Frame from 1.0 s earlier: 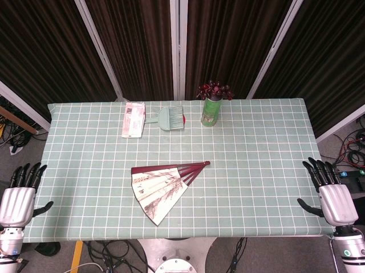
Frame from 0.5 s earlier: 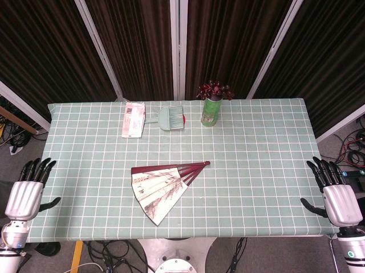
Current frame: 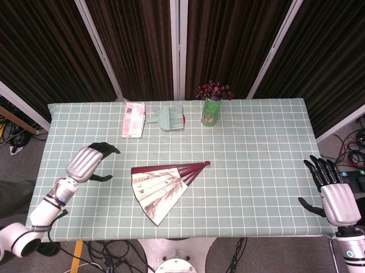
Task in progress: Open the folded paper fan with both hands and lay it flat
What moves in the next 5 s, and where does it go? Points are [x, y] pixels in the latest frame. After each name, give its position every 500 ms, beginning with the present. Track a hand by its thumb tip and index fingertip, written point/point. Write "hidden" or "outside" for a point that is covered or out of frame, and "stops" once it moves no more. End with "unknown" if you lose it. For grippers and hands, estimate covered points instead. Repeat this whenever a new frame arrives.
paper folding fan with dark red ribs: [162, 187] [162, 187] [162, 187] [162, 187] [163, 188] [160, 187] [141, 168] [159, 176] [162, 173] [166, 169] [172, 161]
left robot hand: [112, 177]/[120, 152] [149, 179]/[159, 161] [160, 174]/[169, 159] [166, 175]/[173, 161] [168, 174]/[174, 164] [166, 170]/[169, 163] [149, 162]/[148, 154] [155, 166]/[152, 158] [160, 166]/[156, 159] [157, 166]/[153, 159] [146, 169]/[146, 162]
right robot hand: [299, 198]/[304, 160] [302, 199]/[308, 161] [305, 200]/[312, 162] [307, 199]/[315, 161] [312, 200]/[321, 162] [307, 201]/[314, 163] [260, 206]/[253, 177] [218, 192]/[208, 172] [208, 177]/[199, 155] [199, 166]/[190, 147] [211, 153]/[205, 143]

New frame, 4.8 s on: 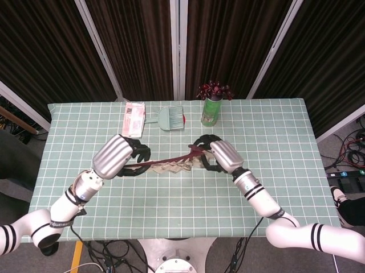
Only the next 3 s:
paper folding fan with dark red ribs: [169, 163] [177, 159] [182, 158] [180, 167] [182, 174] [188, 176] [188, 176]
left robot hand: [149, 166]/[146, 160] [143, 173]/[147, 165] [150, 183]/[156, 179] [157, 191]/[167, 181] [161, 198]/[172, 175] [143, 188]/[149, 152] [118, 170]/[119, 134]
right robot hand: [202, 156]/[194, 144] [225, 147]/[221, 140] [233, 152]/[229, 145] [235, 162]/[228, 148] [243, 173]/[235, 148] [262, 180]/[257, 148] [273, 181]/[271, 148]

